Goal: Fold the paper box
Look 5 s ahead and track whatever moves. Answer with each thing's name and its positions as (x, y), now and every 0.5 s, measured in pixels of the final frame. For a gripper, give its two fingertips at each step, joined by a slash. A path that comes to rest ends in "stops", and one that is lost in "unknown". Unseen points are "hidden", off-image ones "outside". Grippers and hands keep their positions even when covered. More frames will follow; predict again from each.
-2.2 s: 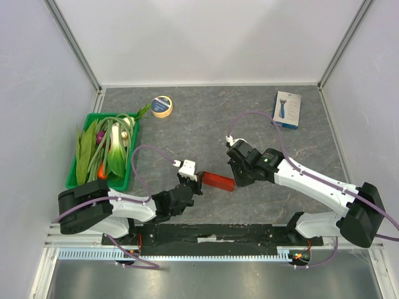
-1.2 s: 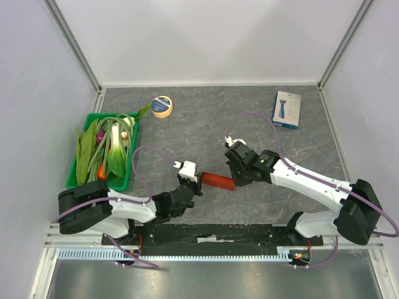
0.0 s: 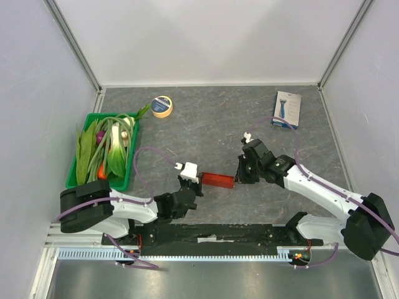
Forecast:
robot's left gripper: (202, 174)/(202, 174) (201, 174)/(201, 174) (201, 174)/(201, 174) (201, 174)/(201, 174) (201, 174)/(201, 174) (201, 174)/(201, 174) (201, 174)/(201, 174) (201, 175)/(201, 175) (199, 178)/(208, 181) (195, 187)/(208, 195) (189, 167)/(200, 166)
robot's right gripper: (235, 181)/(235, 181) (233, 180)/(233, 180) (232, 179)/(234, 179) (228, 176)/(245, 176) (228, 168)/(238, 180) (226, 171)/(232, 184) (227, 172)/(230, 182) (228, 176)/(229, 181) (227, 175)/(228, 179) (226, 173)/(227, 177) (226, 173)/(227, 176)

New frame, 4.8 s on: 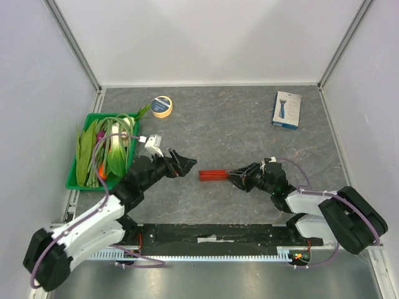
red paper box: (215, 175) (215, 175) (214, 174) (215, 171) (216, 169) (217, 167) (217, 164) (218, 157) (218, 156) (218, 157) hidden
robot's left gripper: (183, 161)/(196, 161) (195, 172)/(203, 169) (198, 174)/(203, 170) (200, 171)/(203, 169) (200, 170)/(203, 168) (201, 169)/(203, 168) (202, 168)/(204, 167) (197, 189)/(198, 189) (190, 171)/(200, 173) (216, 158)/(223, 169) (222, 156)/(223, 160)
robot's right gripper: (226, 173)/(227, 177) (226, 172)/(227, 176) (225, 171)/(226, 175) (226, 169)/(226, 172) (226, 168)/(226, 171) (227, 168)/(227, 169) (228, 169)/(228, 170) (233, 186)/(234, 189) (236, 158)/(251, 157) (265, 132)/(287, 131) (264, 144)/(287, 142)

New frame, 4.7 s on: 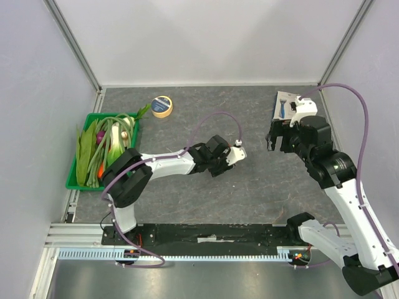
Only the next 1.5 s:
red paper box: hidden (216, 135) (204, 111) (198, 103)
robot's left gripper: (218, 161)/(222, 170) (220, 147)/(220, 149) (202, 114)/(202, 115) (195, 105)/(197, 115)
robot's right gripper: (268, 136)/(291, 134) (264, 145)/(286, 142) (260, 146)/(281, 143) (258, 145)/(279, 142)

